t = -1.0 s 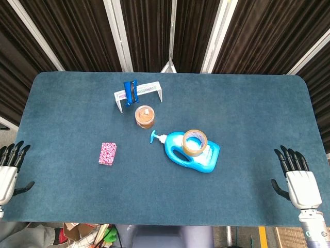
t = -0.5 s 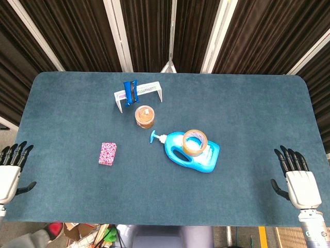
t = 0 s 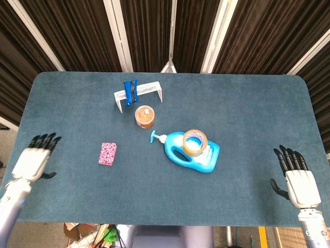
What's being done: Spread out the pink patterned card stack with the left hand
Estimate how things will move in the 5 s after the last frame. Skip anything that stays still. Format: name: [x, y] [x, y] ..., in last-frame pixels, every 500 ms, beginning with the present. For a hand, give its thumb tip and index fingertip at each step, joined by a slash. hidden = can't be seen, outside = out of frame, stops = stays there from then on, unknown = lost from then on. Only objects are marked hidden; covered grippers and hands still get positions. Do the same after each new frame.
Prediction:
pink patterned cards: [108, 153] [108, 153] [108, 153] [109, 154] [118, 157] [129, 164] [131, 167] [120, 164] [122, 164] [134, 164] [130, 164]
pink patterned cards: [108, 154] [108, 154] [108, 154] [109, 154] [118, 158] [129, 165] [131, 167] [130, 167] [130, 167] stops
left robot hand: [56, 173]/[61, 137] [88, 168]/[98, 136] [102, 168]/[113, 139] [105, 167]/[116, 142] [112, 171]/[125, 145] [123, 177]/[137, 153] [124, 179]/[138, 155] [117, 177]/[131, 149] [118, 177]/[130, 151] [123, 176]/[135, 151] [117, 175]/[131, 150]

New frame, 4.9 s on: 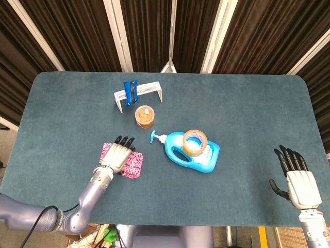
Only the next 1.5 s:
pink patterned cards: [134, 162] [115, 169] [103, 182] [103, 186]
left robot hand: [121, 174]/[135, 149] [102, 179]/[116, 154] [91, 192]/[105, 167] [90, 198]/[106, 171]

